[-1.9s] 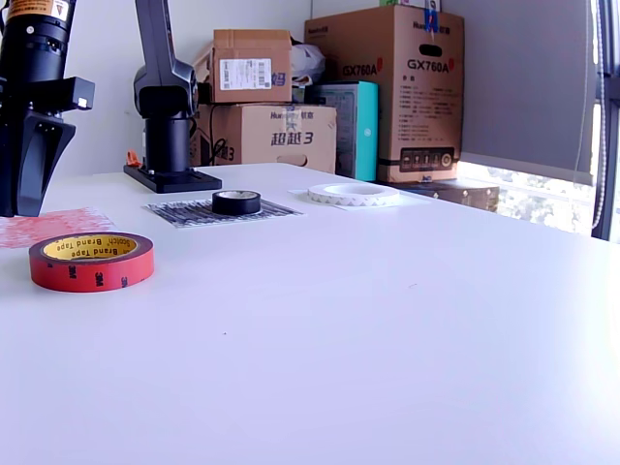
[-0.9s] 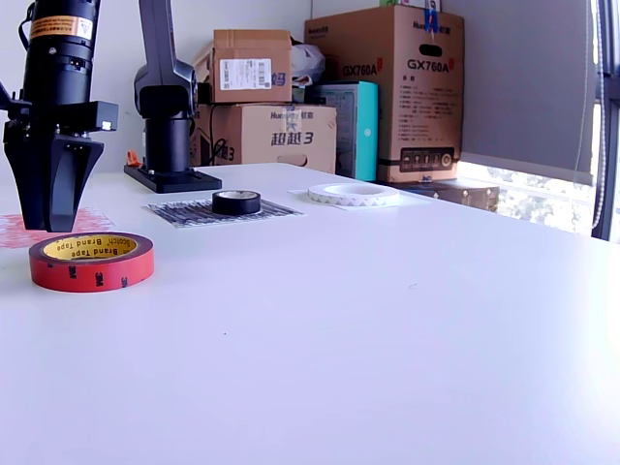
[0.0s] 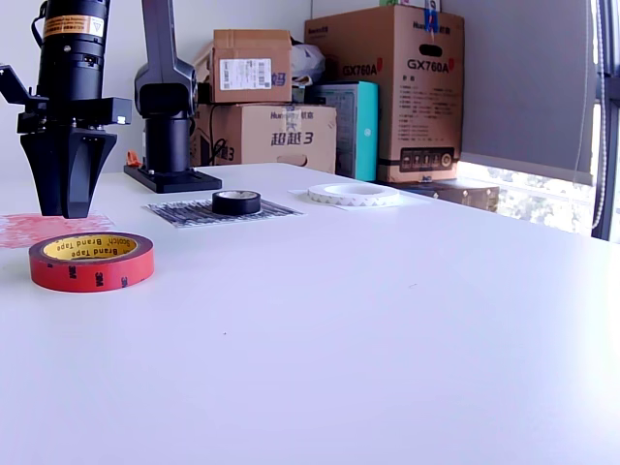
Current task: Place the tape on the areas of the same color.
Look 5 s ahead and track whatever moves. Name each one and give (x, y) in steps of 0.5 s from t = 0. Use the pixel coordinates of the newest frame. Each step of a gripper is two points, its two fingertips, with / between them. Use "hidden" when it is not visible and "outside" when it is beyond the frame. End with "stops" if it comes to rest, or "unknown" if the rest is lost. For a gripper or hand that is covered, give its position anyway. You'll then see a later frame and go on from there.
red tape roll: (91, 262) (91, 262) (91, 262) (91, 262) (88, 248) (73, 204) (74, 188) (75, 196) (57, 194) (53, 192) (57, 201)
black robot gripper: (51, 214)/(76, 217) (43, 226)/(66, 230) (43, 230)/(65, 234) (46, 239)/(68, 244) (44, 236)/(64, 241) (29, 196)/(47, 200) (32, 181)/(49, 183) (35, 190)/(50, 192) (16, 186)/(28, 188) (8, 184)/(23, 186) (12, 192)/(28, 194)

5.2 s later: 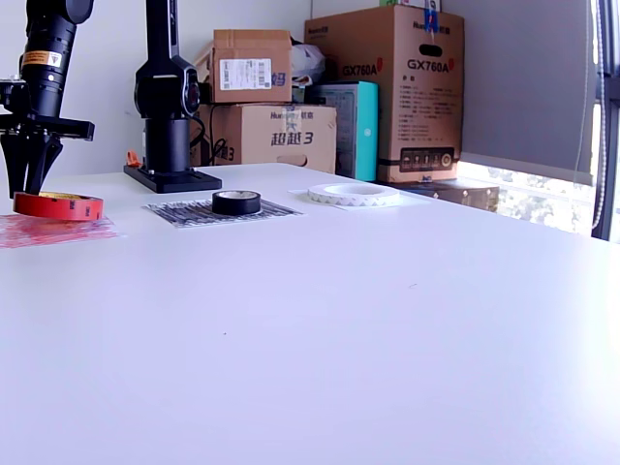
red tape roll: (58, 206) (54, 212) (50, 217) stops
black robot gripper: (15, 198)/(30, 200) (13, 203)/(27, 205) (12, 209)/(25, 211) outside outside outside outside outside outside outside (232, 16)/(237, 20)

